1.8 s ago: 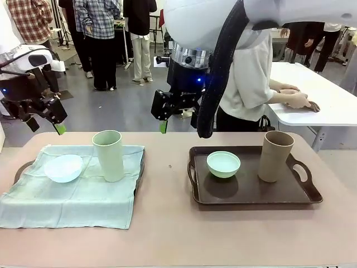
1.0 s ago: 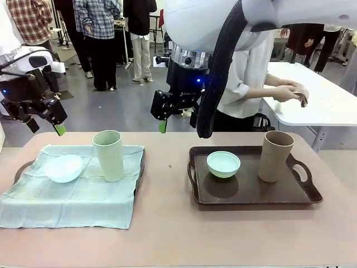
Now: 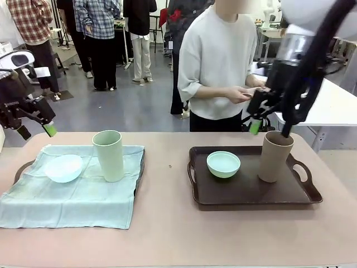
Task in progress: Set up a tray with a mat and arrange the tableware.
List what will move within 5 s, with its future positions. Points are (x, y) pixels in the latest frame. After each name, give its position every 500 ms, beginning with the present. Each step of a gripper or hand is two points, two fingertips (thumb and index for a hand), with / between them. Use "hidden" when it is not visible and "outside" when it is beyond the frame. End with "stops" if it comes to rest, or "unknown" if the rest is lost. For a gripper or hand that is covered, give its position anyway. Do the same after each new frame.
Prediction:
pinkish beige cloth mat: (257, 97) (240, 102) (232, 109) (238, 115) (238, 116) (238, 117) (233, 116) (229, 115) (224, 114) (220, 114) (226, 113)
hand on the left: (249, 92)/(251, 99) (225, 96)/(224, 102) (214, 101)/(210, 106) (219, 106)/(215, 110) (220, 107)/(215, 111) (220, 107)/(215, 111) (215, 106)/(210, 110) (210, 104)/(205, 109) (213, 98)/(212, 103) (217, 92)/(218, 97) (227, 90)/(229, 94)
hand on the right: (260, 85)/(261, 91) (246, 92)/(250, 94) (242, 99)/(247, 100) (250, 106)/(255, 109) (252, 107)/(257, 110) (254, 108)/(259, 111) (251, 107)/(256, 110) (248, 106)/(252, 109) (241, 103)/(242, 109) (234, 101)/(232, 109) (234, 91)/(235, 99)
robot's left gripper: (51, 135)/(28, 139) (31, 118)/(11, 130) outside (2, 103)/outside outside outside outside outside outside outside outside
robot's right gripper: (286, 136)/(256, 133) (337, 138)/(310, 121) (353, 137)/(338, 111) (350, 136)/(333, 112) outside outside outside outside outside outside outside

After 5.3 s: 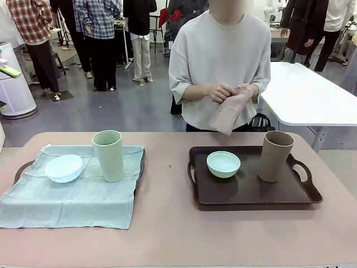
pinkish beige cloth mat: (230, 112) (230, 112) (228, 113) (227, 114) (225, 115) (226, 115) (226, 116) (226, 117) (228, 114) (236, 113) (235, 117)
hand on the left: (234, 91)/(236, 94) (235, 86)/(234, 90) (232, 87)/(232, 92) (229, 88)/(230, 94) (225, 89)/(228, 95) (226, 90)/(226, 95) (229, 90)/(228, 98) (225, 90)/(225, 96) (216, 89)/(215, 94) (210, 93)/(208, 98) (212, 101)/(211, 106)
hand on the right: (239, 87)/(238, 92) (240, 85)/(241, 90) (239, 86)/(240, 91) (238, 87)/(239, 91) (238, 87)/(239, 92) (238, 88)/(239, 92) (237, 88)/(238, 92) (238, 88)/(238, 94) (250, 87)/(251, 92) (267, 91)/(262, 96) (263, 104)/(265, 107)
robot's left gripper: (15, 78)/(3, 107) (83, 89)/(60, 110) (120, 103)/(95, 115) (116, 99)/(91, 113) (167, 94)/(144, 105) (195, 104)/(172, 110) (204, 109)/(180, 114) (202, 109)/(179, 115) (209, 121)/(187, 125) (220, 138)/(198, 140) (219, 146)/(196, 147)
robot's right gripper: outside outside outside outside (345, 119)/(354, 113) (332, 97)/(329, 97) (336, 106)/(336, 110) (325, 106)/(328, 114) (312, 122)/(323, 137) (303, 129)/(315, 144) (300, 140)/(313, 154)

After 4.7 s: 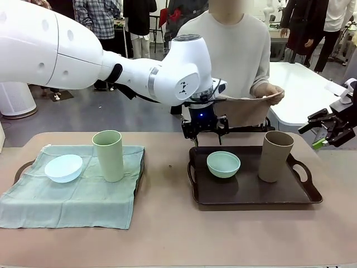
mint green bowl: (224, 164) (224, 164) (224, 164) (224, 164) (224, 164) (224, 164) (224, 164) (224, 164) (223, 163) (222, 142) (220, 116)
tall brown cup: (275, 156) (275, 156) (275, 156) (273, 155) (273, 155) (273, 155) (267, 155) (266, 155) (268, 155) (284, 129) (306, 96)
pinkish beige cloth mat: (239, 112) (232, 117) (223, 113) (224, 114) (225, 117) (231, 119) (229, 119) (229, 114) (232, 104) (235, 95) (239, 94)
hand on the left: (208, 95)/(205, 99) (214, 98)/(213, 103) (218, 73)/(218, 78) (224, 75)/(224, 80) (227, 83)/(228, 89) (234, 88)/(234, 93) (228, 92)/(228, 97) (210, 85)/(209, 90) (184, 69)/(183, 74) (178, 58)/(177, 63) (180, 63)/(178, 68)
hand on the right: (273, 93)/(267, 98) (254, 103)/(259, 106) (227, 80)/(231, 87) (229, 82)/(231, 87) (234, 85)/(235, 90) (238, 88)/(239, 91) (236, 90)/(239, 94) (251, 85)/(254, 89) (276, 74)/(277, 79) (290, 56)/(290, 61) (300, 53)/(298, 59)
robot's left gripper: (221, 143)/(198, 145) (218, 147)/(195, 148) (218, 152)/(195, 152) (217, 153)/(194, 154) (217, 155)/(195, 157) (218, 160)/(196, 161) (213, 165)/(203, 165) (209, 165)/(208, 165) (209, 164)/(208, 164) (207, 145)/(206, 145) (202, 116)/(201, 116)
robot's right gripper: (301, 134)/(313, 148) (297, 142)/(309, 156) (287, 144)/(293, 157) (279, 150)/(286, 164) (277, 153)/(286, 166) (267, 156)/(275, 169) (260, 163)/(264, 171) (259, 166)/(261, 169) (261, 165)/(262, 168) (273, 140)/(279, 150) (295, 105)/(303, 116)

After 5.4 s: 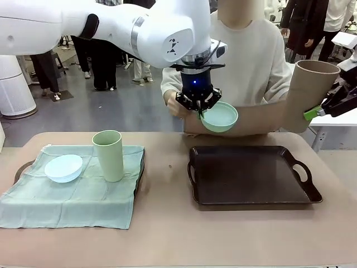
mint green bowl: (219, 117) (219, 117) (219, 117) (219, 117) (219, 117) (219, 117) (219, 117) (221, 134) (222, 154) (223, 159) (223, 160)
tall brown cup: (308, 95) (308, 96) (308, 96) (308, 96) (308, 96) (308, 96) (308, 96) (299, 113) (285, 137) (280, 145) (278, 150)
pinkish beige cloth mat: (241, 119) (249, 140) (254, 162) (254, 185) stops
hand on the left: (188, 111)/(186, 116) (189, 140)/(190, 146) (198, 170)/(195, 173) (199, 188)/(193, 204) (185, 150)/(181, 156) (186, 145)/(183, 150) (204, 129)/(201, 132) (202, 132)/(199, 136) (197, 131)/(194, 136) (191, 130)/(188, 134) (185, 130)/(182, 135)
hand on the right: (296, 102)/(296, 107) (316, 132)/(312, 138) (334, 158)/(332, 164) (320, 180)/(335, 193) (283, 145)/(289, 149) (274, 140)/(278, 143) (253, 131)/(257, 134) (253, 133)/(257, 137) (252, 132)/(255, 137) (243, 132)/(246, 137) (237, 132)/(240, 137)
robot's left gripper: (202, 117)/(201, 117) (202, 117)/(201, 117) (202, 117)/(201, 117) (202, 117)/(201, 117) (202, 117)/(201, 117) (202, 117)/(201, 117) (202, 117)/(201, 117) (204, 132)/(203, 132) (207, 157)/(206, 157) (208, 159)/(207, 159) (208, 160)/(206, 160)
robot's right gripper: (295, 106)/(303, 117) (295, 106)/(303, 117) (295, 106)/(303, 117) (294, 106)/(303, 117) (294, 106)/(303, 117) (294, 106)/(303, 117) (294, 106)/(303, 117) (288, 120)/(297, 132) (275, 144)/(283, 158) (271, 152)/(278, 166) (271, 153)/(279, 167)

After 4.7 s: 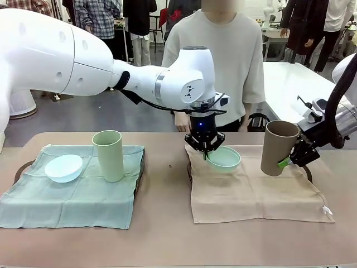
tall brown cup: (279, 147) (277, 154) (276, 159) stops
hand on the left: (189, 129)/(186, 133) (181, 132)/(178, 137) (178, 133)/(175, 138) (178, 133)/(175, 138) (179, 133)/(176, 138) (180, 133)/(177, 138) stops
robot's left gripper: (208, 159)/(207, 159) (207, 162)/(206, 162) (216, 164)/(206, 163) (220, 159)/(202, 158) (219, 155)/(198, 154) (195, 150)/(169, 145) (158, 140)/(130, 135) (122, 136)/(91, 131) (129, 140)/(99, 134) stops
robot's right gripper: (271, 152)/(278, 166) (269, 158)/(278, 171) (267, 163)/(276, 177) (273, 159)/(282, 175) (288, 160)/(296, 173) (325, 165)/(322, 175) (341, 166)/(329, 174) (356, 150)/(328, 156) (349, 156)/(325, 162) stops

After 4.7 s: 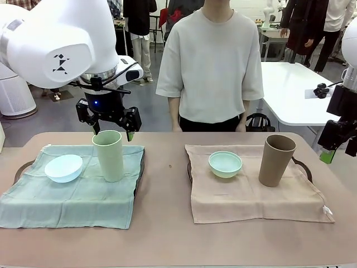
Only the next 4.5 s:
hand on the left: (182, 132)/(178, 137) (181, 132)/(178, 137) (181, 132)/(178, 137) (180, 132)/(178, 137) (179, 132)/(177, 137) (178, 132)/(175, 137) (175, 132)/(172, 137) (173, 131)/(170, 137) stops
hand on the right: (236, 132)/(239, 137) (236, 132)/(239, 137) (236, 132)/(239, 137) (235, 132)/(239, 137) (234, 131)/(238, 137) (233, 131)/(237, 136) (231, 131)/(235, 135) (229, 131)/(233, 135) stops
robot's left gripper: (129, 139)/(98, 133) (129, 139)/(98, 133) (84, 144)/(56, 137) (50, 154)/(25, 145) (31, 150)/(8, 150) (2, 137)/outside outside outside outside outside
robot's right gripper: (350, 155)/(326, 162) (350, 155)/(326, 162) outside/(334, 182) outside/(351, 204) outside outside outside outside outside outside

